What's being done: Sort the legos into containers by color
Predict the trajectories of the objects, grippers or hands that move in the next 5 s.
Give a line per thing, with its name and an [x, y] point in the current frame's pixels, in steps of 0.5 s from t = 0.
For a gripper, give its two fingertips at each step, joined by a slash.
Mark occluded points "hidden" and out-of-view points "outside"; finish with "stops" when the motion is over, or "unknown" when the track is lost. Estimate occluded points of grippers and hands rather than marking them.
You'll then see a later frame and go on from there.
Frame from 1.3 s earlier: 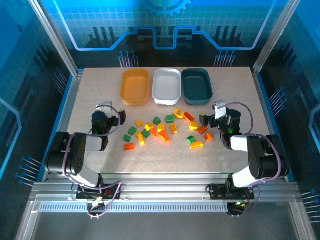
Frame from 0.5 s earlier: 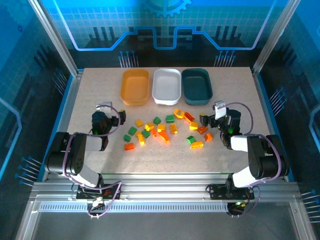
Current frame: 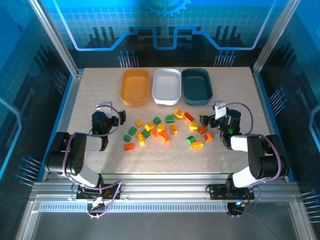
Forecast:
yellow lego brick: [194, 125] [194, 125] [194, 125] [194, 125] [193, 126] [193, 126] hidden [201, 91] hidden hidden [202, 89]
robot's left gripper: [105, 110]/[122, 110] [99, 96]/[117, 98] [88, 110]/[103, 102] [131, 127]/[142, 122] [137, 134]/[148, 130] [137, 136]/[148, 131] [137, 136]/[148, 132] [130, 138]/[142, 134] [122, 138]/[133, 132] [124, 140]/[130, 135] [126, 140]/[129, 137]
robot's right gripper: [202, 114]/[217, 109] [200, 108]/[216, 103] [228, 92]/[244, 98] [202, 131]/[215, 134] [190, 124]/[201, 125] [191, 125]/[198, 126] [194, 112]/[200, 113] [198, 90]/[205, 91] [201, 93]/[211, 96] [195, 122]/[205, 124] [196, 120]/[206, 122]

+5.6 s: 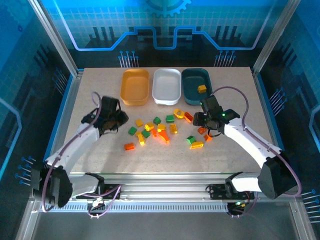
orange lego brick: [189, 118] [189, 118] [189, 118] [189, 118] [192, 119] [186, 110] [178, 99] [173, 93] hidden hidden [172, 92]
robot's left gripper: [122, 120]/[125, 118] [134, 89]/[136, 87] [132, 86]/[141, 80] [124, 114]/[135, 106] [122, 115]/[133, 107] [124, 135]/[134, 124] [123, 142]/[134, 130] [128, 142]/[139, 131] [133, 141]/[144, 130] stops
robot's right gripper: [197, 120]/[208, 122] [201, 121]/[211, 124] [193, 120]/[204, 121] [188, 121]/[199, 119] [190, 118]/[195, 118] [181, 98]/[185, 98] [170, 94]/[178, 92] [180, 105]/[190, 104] [170, 112]/[185, 113] [173, 113]/[185, 117] [179, 113]/[188, 116]

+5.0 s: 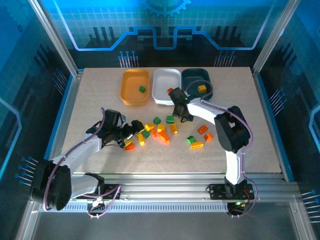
orange lego brick: [129, 146] [129, 146] [129, 146] [129, 147] [129, 147] hidden hidden hidden [171, 97] stops
yellow lego brick: [142, 140] [142, 140] [142, 140] [142, 140] [142, 140] [142, 140] [142, 140] [142, 140] [142, 140] [155, 157] [165, 168]
robot's left gripper: [132, 140]/[143, 129] [143, 143]/[156, 134] [138, 142]/[152, 135] [124, 145]/[138, 138] [123, 150]/[136, 145] [124, 148]/[133, 145] [141, 107]/[149, 105] [164, 95]/[171, 93] [149, 104]/[165, 101] [122, 137]/[136, 134] [124, 131]/[136, 127]
robot's right gripper: [179, 113]/[188, 116] [198, 89]/[208, 93] [198, 84]/[210, 88] [195, 102]/[208, 106] [195, 116]/[208, 119] [194, 115]/[206, 118] [195, 118]/[207, 121] [197, 119]/[210, 123] [198, 119]/[211, 123] [194, 129]/[207, 131] [197, 131]/[211, 134]

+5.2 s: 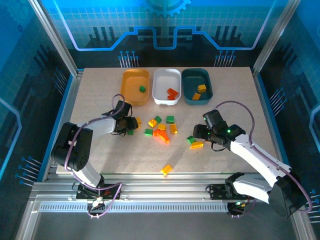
green lego brick: [130, 131] [129, 133] hidden hidden hidden hidden hidden hidden hidden [133, 79] [133, 79]
yellow lego brick: [166, 170] [166, 170] [166, 170] [166, 170] [166, 170] [166, 170] [166, 170] [166, 170] [166, 170] [167, 172] [174, 154]
robot's left gripper: [126, 129]/[134, 126] [123, 134]/[134, 129] [126, 133]/[132, 130] [127, 132]/[132, 130] [126, 128]/[133, 125] [126, 135]/[135, 132] [127, 130]/[132, 128] [138, 85]/[142, 83] [136, 89]/[149, 81] [125, 113]/[137, 104] [123, 124]/[134, 116]
robot's right gripper: [197, 132]/[211, 134] [179, 146]/[192, 146] [176, 149]/[190, 150] [175, 147]/[189, 148] [175, 144]/[189, 145] [174, 144]/[188, 145] [174, 144]/[188, 145] [175, 143]/[189, 144] [166, 152]/[181, 155] [164, 166]/[177, 171] [169, 167]/[174, 169]

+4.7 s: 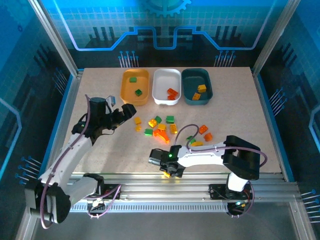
yellow lego brick: [167, 173] [179, 142] [191, 110] [199, 92] [201, 92] [203, 93] [204, 93] [204, 93] hidden hidden hidden
long orange lego brick: [164, 136] [164, 136] [164, 136] [164, 137] [164, 137] [164, 138] hidden hidden [162, 90] stops
yellow lego brick: [174, 128] [174, 128] [174, 128] [175, 126] [180, 118] [185, 111] [185, 112] [182, 117] stops
robot's left gripper: [123, 119]/[135, 110] [123, 129]/[134, 121] [133, 141]/[145, 134] [144, 140]/[157, 134] [138, 136]/[151, 129] [122, 149]/[133, 139] [119, 153]/[130, 143] [120, 149]/[132, 139] [125, 143]/[138, 134] [133, 147]/[145, 139] [134, 147]/[146, 139]
robot's right gripper: [167, 167]/[177, 171] [164, 162]/[169, 163] [189, 110]/[193, 113] [195, 86]/[204, 90] [177, 110]/[188, 110] [160, 137]/[170, 132] [163, 141]/[166, 139] [162, 102]/[165, 101] [162, 87]/[172, 86] [175, 113]/[187, 113] [176, 115]/[188, 116]

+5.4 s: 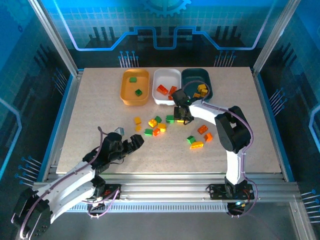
yellow lego brick: [182, 119] [182, 119] [182, 120] [192, 103] [197, 91] stops
green lego brick: [170, 119] [169, 119] [169, 119] [169, 119] [169, 119] hidden hidden hidden hidden hidden [129, 95]
robot's left gripper: [131, 147]/[142, 140] [131, 147]/[143, 140] [132, 145]/[145, 138] [133, 145]/[146, 138] [138, 136]/[152, 131] [123, 137]/[137, 129] [122, 140]/[135, 132] [118, 142]/[128, 130] [118, 142]/[127, 130] [120, 143]/[130, 132] [127, 129]/[139, 122]
robot's right gripper: [178, 116]/[186, 117] [177, 117]/[187, 117] [178, 117]/[185, 117] [190, 98]/[198, 99] [191, 95]/[204, 97] [165, 118]/[176, 118] [168, 117]/[174, 116] [144, 96]/[151, 96] [135, 94]/[142, 93] [139, 97]/[150, 94] [173, 119]/[186, 118]

